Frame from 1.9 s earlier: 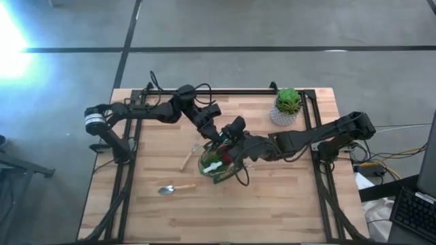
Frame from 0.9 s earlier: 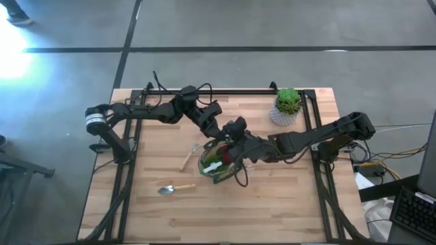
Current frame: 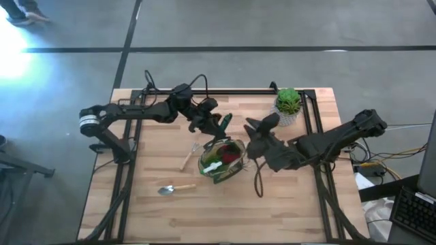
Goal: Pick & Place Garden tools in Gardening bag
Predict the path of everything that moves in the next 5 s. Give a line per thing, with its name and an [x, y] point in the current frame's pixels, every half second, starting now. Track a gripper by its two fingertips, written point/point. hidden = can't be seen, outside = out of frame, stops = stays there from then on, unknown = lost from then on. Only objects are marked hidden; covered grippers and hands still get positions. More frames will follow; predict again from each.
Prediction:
green-handled pruning shears: [224, 125] [228, 126] [226, 130] [220, 131] [214, 131] [190, 139] [189, 147] [189, 155] [190, 158] [190, 157] [193, 155]
robot's left gripper: [225, 135]/[224, 135] [233, 133]/[233, 135] [233, 133]/[233, 134] [228, 131]/[229, 133] [223, 134]/[223, 136] [199, 143]/[199, 145] [192, 150]/[192, 152] [195, 162]/[195, 164] [200, 164]/[200, 166] [200, 160]/[200, 161] [202, 157]/[203, 159]
robot's right gripper: [245, 125]/[247, 120] [261, 130]/[264, 124] [257, 133]/[259, 128] [251, 137]/[252, 131] stops

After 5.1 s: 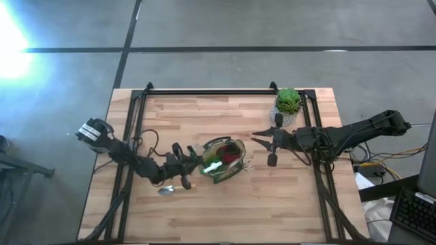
green-handled pruning shears: [193, 154] [195, 157] [195, 159] [195, 159] [198, 160] [203, 162] stops
robot's left gripper: [202, 157]/[203, 159] [204, 160]/[204, 161] [204, 162]/[204, 163] [203, 162]/[204, 163] [205, 163]/[206, 164] [210, 165]/[211, 167] [210, 164]/[211, 165] [210, 164]/[211, 165] [210, 163]/[211, 166] [210, 163]/[211, 168] [208, 164]/[209, 169]

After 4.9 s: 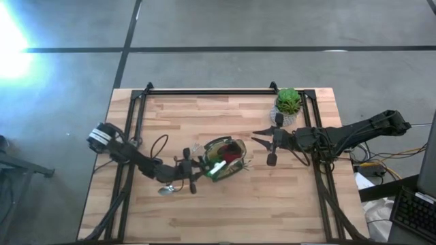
robot's left gripper: [209, 165]/[210, 170] [202, 163]/[203, 168] [199, 164]/[200, 169] [192, 163]/[193, 168] [183, 162]/[184, 166] [181, 156]/[183, 159] [180, 150]/[182, 153] [183, 139]/[185, 142] [194, 138]/[195, 142] [202, 142]/[202, 142] [204, 145]/[204, 145]
robot's right gripper: [252, 138]/[253, 133] [252, 138]/[253, 133] [252, 137]/[253, 133] [252, 137]/[252, 133] [252, 137]/[252, 133] [251, 133]/[252, 129] [251, 134]/[252, 130] [251, 136]/[252, 132] [251, 135]/[252, 132] [251, 135]/[252, 132] [252, 154]/[252, 151]

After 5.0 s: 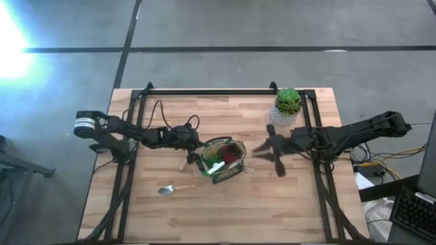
green and tan gardening bag: [222, 160] [222, 160] [222, 160] [222, 160] [222, 161] [223, 162] [229, 168] [228, 169] [228, 169] [227, 167] [225, 164]
green-handled pruning shears: [200, 162] [200, 162] [200, 162] [200, 162] [200, 163] [202, 170] [216, 186] [218, 190] [218, 191] [220, 189] [223, 187]
wooden-handled hand fork: [245, 167] [245, 167] [245, 167] [245, 167] [245, 167] [246, 165] [247, 164] [248, 164] [249, 164] [246, 156] [244, 147]
green and white spray bottle: [215, 165] [215, 165] [215, 165] [215, 165] [215, 165] [217, 170] [230, 180] [230, 181] [230, 181] [231, 177] [232, 173]
robot's left gripper: [204, 145]/[204, 145] [203, 145]/[203, 145] [203, 145]/[203, 145] [203, 147]/[203, 147] [204, 154]/[204, 154] [206, 164]/[206, 164] [215, 177]/[215, 177] [207, 168]/[207, 168] [203, 149]/[203, 149] [201, 144]/[201, 144] [201, 145]/[201, 145]
robot's right gripper: [252, 154]/[252, 151] [258, 184]/[257, 183] [248, 178]/[248, 178] [242, 178]/[242, 177] [241, 179]/[241, 179] [240, 179]/[240, 179] [241, 179]/[241, 179] [242, 178]/[242, 178] [243, 178]/[243, 177] [241, 169]/[241, 169] [239, 157]/[239, 156]

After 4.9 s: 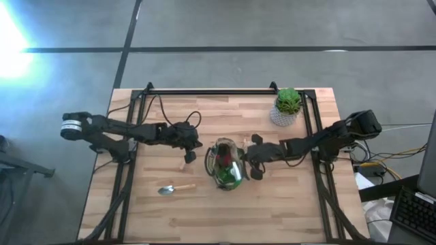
wooden-handled hand rake: [189, 156] [189, 156] [189, 156] [189, 156] [189, 156] [189, 156] [189, 156] [189, 155] [188, 151] [189, 141] [193, 135]
robot's left gripper: [201, 145]/[201, 145] [200, 145]/[200, 146] [197, 147]/[197, 147] [188, 148]/[188, 148] [185, 147]/[188, 151] [187, 149]/[191, 154] [190, 151]/[194, 156] [191, 150]/[193, 152] [191, 149]/[192, 151] [189, 138]/[190, 140] [197, 132]/[198, 134]
robot's right gripper: [240, 159]/[240, 159] [239, 150]/[239, 149] [254, 147]/[254, 147] [258, 144]/[258, 144] stops

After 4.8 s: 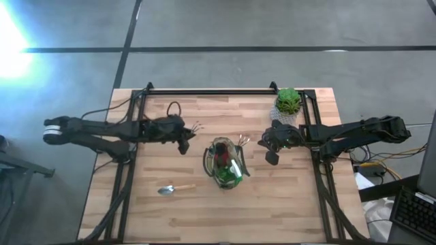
wooden-handled hand rake: [192, 134] [196, 137] [193, 140] [191, 144] [199, 150] [206, 154] [209, 154] stops
robot's left gripper: [193, 132]/[195, 134] [199, 133]/[200, 136] [198, 138]/[198, 141] [194, 142]/[194, 145] [198, 145]/[198, 149] [211, 151]/[211, 154] [211, 151]/[212, 154] [212, 152]/[213, 155] [215, 154]/[215, 157] [216, 156]/[217, 159] [216, 156]/[217, 160]

